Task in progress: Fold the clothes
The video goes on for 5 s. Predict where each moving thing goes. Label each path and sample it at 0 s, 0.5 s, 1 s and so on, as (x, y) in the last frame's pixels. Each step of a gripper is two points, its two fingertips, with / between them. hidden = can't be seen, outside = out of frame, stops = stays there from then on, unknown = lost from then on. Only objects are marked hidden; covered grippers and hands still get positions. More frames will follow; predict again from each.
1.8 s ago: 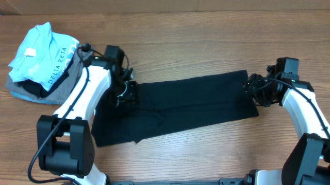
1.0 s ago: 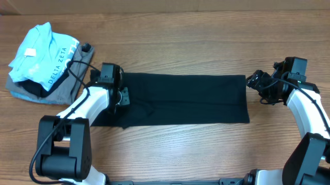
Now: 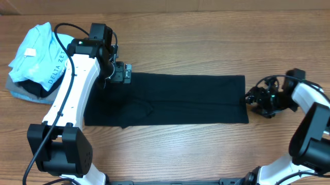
black shirt: (166, 100) (166, 100) (166, 100) (166, 100) (166, 100) (169, 99) (179, 99) (172, 99) (168, 99) stops
robot's right gripper: (242, 102)/(253, 111) (261, 86)/(272, 96) (244, 95)/(255, 101) (236, 100)/(245, 105) (237, 99)/(242, 103) (241, 102)/(241, 102) (257, 94)/(257, 94) (227, 92)/(227, 93) (213, 93)/(213, 93) (206, 93)/(217, 97) (220, 93)/(225, 94)

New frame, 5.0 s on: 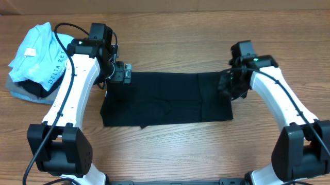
black shirt: (167, 99) (167, 99) (167, 99) (167, 99) (170, 99) (174, 99) (191, 92) (187, 93) (176, 95) (172, 95) (169, 95)
robot's right gripper: (220, 93)/(225, 94) (210, 118)/(215, 119) (209, 100)/(224, 102) (225, 89)/(239, 95) (218, 93)/(227, 97) (231, 96)/(231, 97) (239, 83)/(239, 83) (231, 81)/(231, 81) (206, 88)/(206, 88) (192, 89)/(194, 89) (181, 91)/(190, 91)

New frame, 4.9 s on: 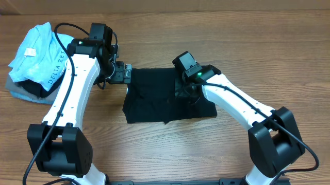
robot's left gripper: (102, 82)/(128, 80) (102, 82)/(128, 80) (102, 82)/(128, 80) (102, 82)/(128, 80) (102, 82)/(128, 80) (102, 82)/(128, 80) (102, 82)/(128, 80) (102, 82)/(128, 80) (114, 81)/(137, 74) (115, 91)/(135, 84) (125, 93)/(140, 88)
robot's right gripper: (180, 91)/(189, 91) (203, 89)/(203, 90) (170, 102)/(170, 102) (173, 84)/(174, 84) (179, 73)/(183, 75) (187, 96)/(190, 97) (165, 111)/(165, 111) (165, 98)/(171, 99) (225, 77)/(240, 90) (245, 77)/(256, 95) (244, 78)/(255, 96)

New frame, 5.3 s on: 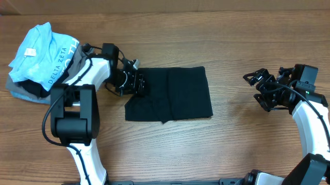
black shirt: (170, 94) (164, 100) (165, 102) (168, 103) (212, 112) (211, 110) (210, 110) (208, 109) (205, 108) (194, 104) (176, 99)
robot's left gripper: (136, 93)/(149, 89) (140, 102)/(141, 102) (114, 103)/(115, 103) (173, 87)/(186, 86) (161, 104)/(187, 103) (177, 80)/(198, 84) (196, 85)/(204, 88) (203, 85)/(216, 91) (200, 91)/(200, 91) (163, 85)/(166, 86) (150, 88)/(151, 88)
robot's right gripper: (244, 78)/(256, 96) (244, 79)/(256, 96) (244, 79)/(256, 96) (244, 79)/(256, 96) (244, 80)/(256, 98) (245, 89)/(258, 108) (250, 96)/(259, 109) (249, 95)/(260, 110) (248, 95)/(260, 111) (247, 100)/(258, 115) (209, 115)/(218, 122)

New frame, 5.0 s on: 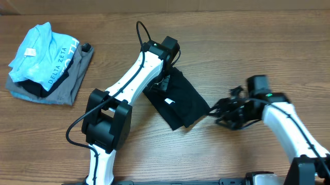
black shirt: (176, 99) (172, 100) (165, 101) (164, 103) (163, 105) (161, 105) (159, 103) (159, 101) (169, 102) (181, 105) (183, 106)
robot's left gripper: (150, 88)/(151, 88) (149, 89)/(149, 89) (134, 89)/(135, 89) (123, 93)/(129, 93) (138, 80)/(139, 80) (159, 99)/(161, 99) (147, 78)/(154, 79) (125, 93)/(125, 93) (136, 107)/(136, 107) (151, 130)/(151, 130) (155, 76)/(162, 77)
robot's right gripper: (209, 115)/(218, 122) (180, 121)/(186, 126) (187, 128)/(188, 128) (181, 119)/(191, 125) (197, 101)/(204, 107) (197, 103)/(204, 109) (186, 107)/(190, 109) (195, 103)/(199, 106) (197, 102)/(201, 105) (208, 106)/(213, 110) (216, 96)/(221, 101)

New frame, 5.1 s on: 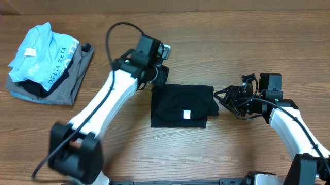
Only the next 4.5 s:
black shirt: (183, 106) (183, 111) (181, 113) (180, 115) (178, 117) (178, 117) (173, 115) (166, 112) stops
robot's left gripper: (158, 74)/(164, 76) (159, 99)/(159, 99) (154, 118)/(156, 118) (149, 93)/(155, 94) (140, 95)/(147, 96) (139, 99)/(148, 100) (141, 101)/(150, 102) (137, 102)/(145, 103) (134, 100)/(147, 101) (132, 100)/(147, 101)
robot's right gripper: (215, 96)/(221, 102) (214, 100)/(220, 106) (219, 123)/(222, 127) (199, 102)/(200, 103) (198, 91)/(203, 99) (214, 119)/(214, 119) (191, 105)/(191, 105) (200, 97)/(201, 99) (191, 107)/(201, 109) (181, 110)/(186, 110)

